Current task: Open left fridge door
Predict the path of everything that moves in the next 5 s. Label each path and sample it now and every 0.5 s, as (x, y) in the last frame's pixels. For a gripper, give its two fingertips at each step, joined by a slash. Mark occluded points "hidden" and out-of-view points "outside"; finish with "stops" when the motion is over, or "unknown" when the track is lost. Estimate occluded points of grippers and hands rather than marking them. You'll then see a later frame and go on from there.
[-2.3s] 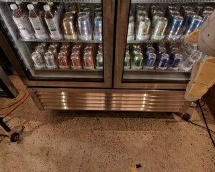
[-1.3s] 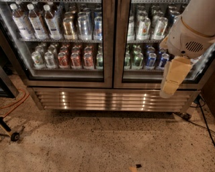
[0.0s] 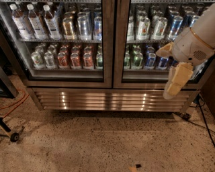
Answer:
robot gripper: (157, 53)/(167, 97) (153, 53)/(165, 96) (149, 53)/(162, 96) (142, 54)/(155, 96) (127, 54)/(140, 99) (118, 54)/(133, 100) (120, 53)/(144, 99) (119, 53)/(142, 97) (118, 55)/(141, 93) (118, 56)/(142, 90) (117, 56)/(140, 89)

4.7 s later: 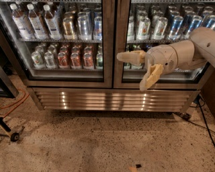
steel-framed glass fridge door: (60, 42) (60, 42) (60, 42) (60, 42) (60, 42) (60, 42) (61, 44) (62, 48) (62, 51) (63, 57) (64, 62)
robot gripper: (118, 56)/(142, 89) (118, 56)/(140, 90) (121, 54)/(139, 92) (123, 52)/(138, 93) (124, 48)/(136, 93) (124, 43)/(135, 93) (125, 42)/(134, 93) (125, 42)/(134, 93) (125, 42)/(134, 93) (124, 42)/(133, 93) (124, 43)/(135, 94)

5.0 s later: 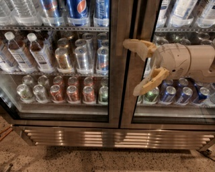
steel-framed glass fridge door: (64, 62) (64, 62) (64, 62) (64, 62) (67, 61) (72, 60) (77, 59) (77, 59) (77, 59) (75, 58) (72, 58)
robot gripper: (124, 43)/(135, 94) (126, 42)/(136, 92) (130, 38)/(141, 86) (138, 36)/(148, 83) (138, 35)/(145, 80) (135, 33)/(137, 78) (132, 31)/(129, 75) (132, 31)/(122, 63) (132, 31)/(119, 49) (125, 35)/(119, 48) (119, 38)/(119, 46)

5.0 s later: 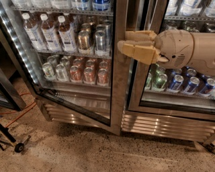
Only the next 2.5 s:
steel-framed glass fridge door: (72, 58) (61, 62) (50, 66) (43, 69) stops
robot gripper: (119, 38)/(119, 46) (118, 40)/(118, 47) (117, 43)/(117, 47) (117, 44)/(117, 47) (117, 41)/(116, 52) (117, 39)/(116, 57)

